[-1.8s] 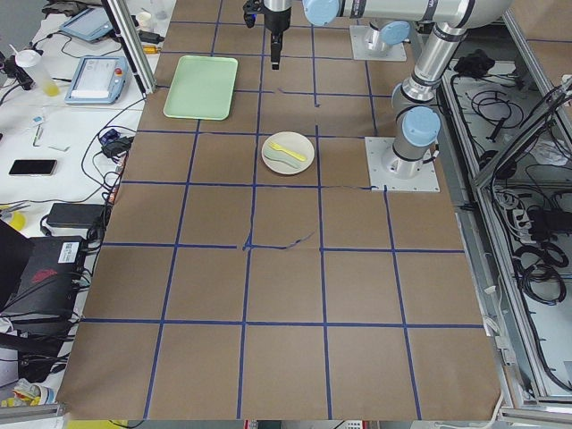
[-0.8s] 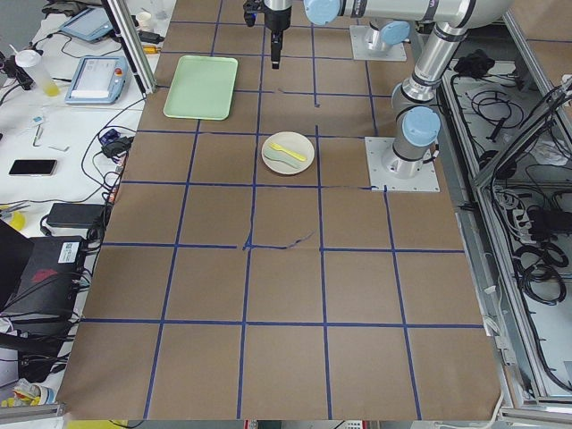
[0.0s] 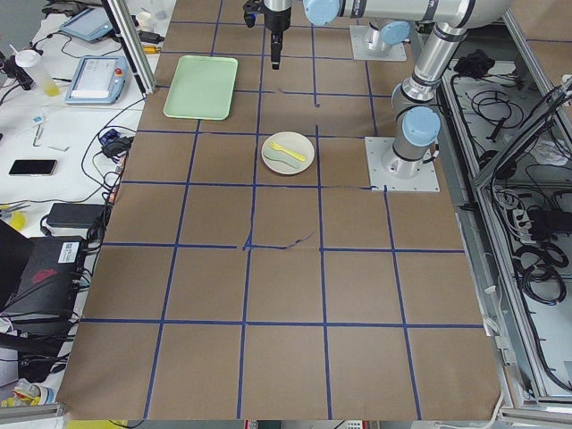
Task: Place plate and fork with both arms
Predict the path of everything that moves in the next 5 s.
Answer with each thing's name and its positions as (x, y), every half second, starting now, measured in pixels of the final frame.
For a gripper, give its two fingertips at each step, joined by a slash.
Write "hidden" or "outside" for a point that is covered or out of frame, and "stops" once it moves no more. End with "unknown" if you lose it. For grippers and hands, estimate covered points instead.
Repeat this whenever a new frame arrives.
white round plate: (288, 153) (288, 153) (288, 153) (288, 153) (288, 153) (288, 153) (287, 153) (286, 153) (278, 146) (264, 136) (251, 125)
yellow plastic fork: (287, 151) (287, 151) (287, 151) (287, 151) (287, 151) (287, 151) (287, 151) (286, 151) (278, 144) (264, 132) (251, 121)
robot's left gripper: (276, 70)/(277, 52) (276, 70)/(277, 52) (275, 71)/(276, 52) (273, 82)/(274, 64) (272, 135)/(273, 116) (281, 171)/(282, 153) (286, 178)/(286, 167) (286, 177)/(286, 172) (283, 175)/(283, 174) (270, 161)/(270, 160) (246, 137)/(246, 136)

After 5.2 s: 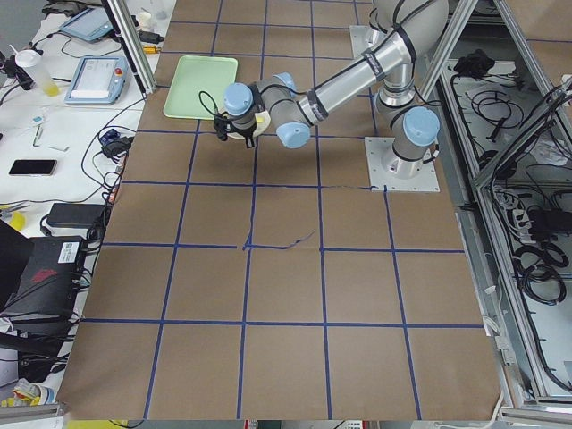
white round plate: (246, 121) (204, 86) stops
yellow plastic fork: (246, 116) hidden hidden hidden hidden hidden (201, 84) stops
robot's left gripper: (232, 125)/(231, 124) (205, 103)/(204, 102) (199, 98)/(199, 97) (203, 101)/(203, 100) (206, 103)/(205, 100) (209, 111)/(206, 94) (225, 110)/(225, 92) (253, 87)/(252, 70) (263, 68)/(264, 50) stops
robot's right gripper: outside outside outside outside outside outside outside outside outside outside (253, 14)/outside

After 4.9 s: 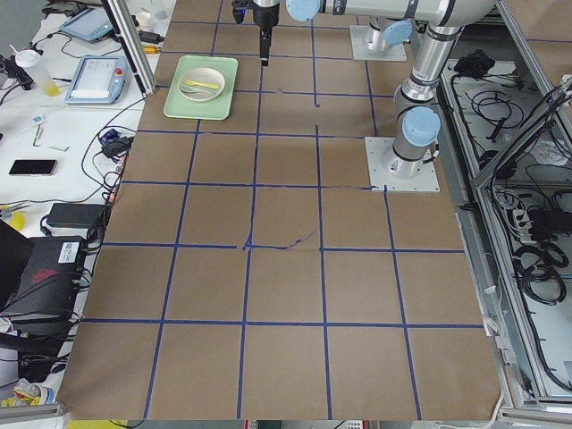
yellow plastic fork: (201, 84) (201, 84) (201, 84) (201, 84) (201, 84) (201, 84) (201, 84) (200, 82) (199, 80) (199, 77) (202, 71)
robot's right gripper: (256, 8)/outside (227, 43)/(229, 30) (208, 70)/(211, 57) (204, 83)/(207, 70) (204, 85)/(208, 75) (206, 87)/(210, 79) (208, 89)/(210, 80) (208, 90)/(211, 83) (208, 87)/(209, 84) (207, 82)/(208, 78) (206, 72)/(207, 68)

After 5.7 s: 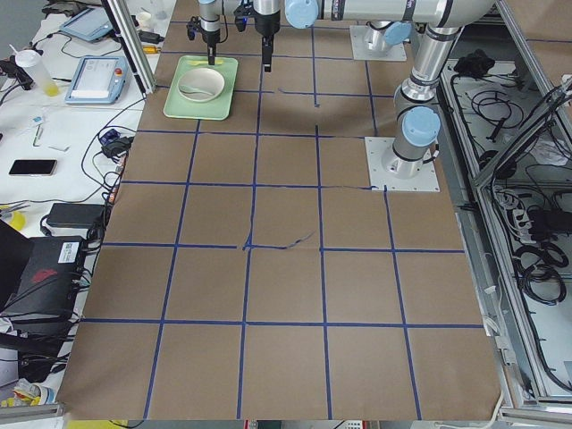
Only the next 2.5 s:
robot's right gripper: (212, 66)/(213, 62) (215, 69)/(216, 60) (225, 48)/(225, 35) (255, 6)/outside outside outside

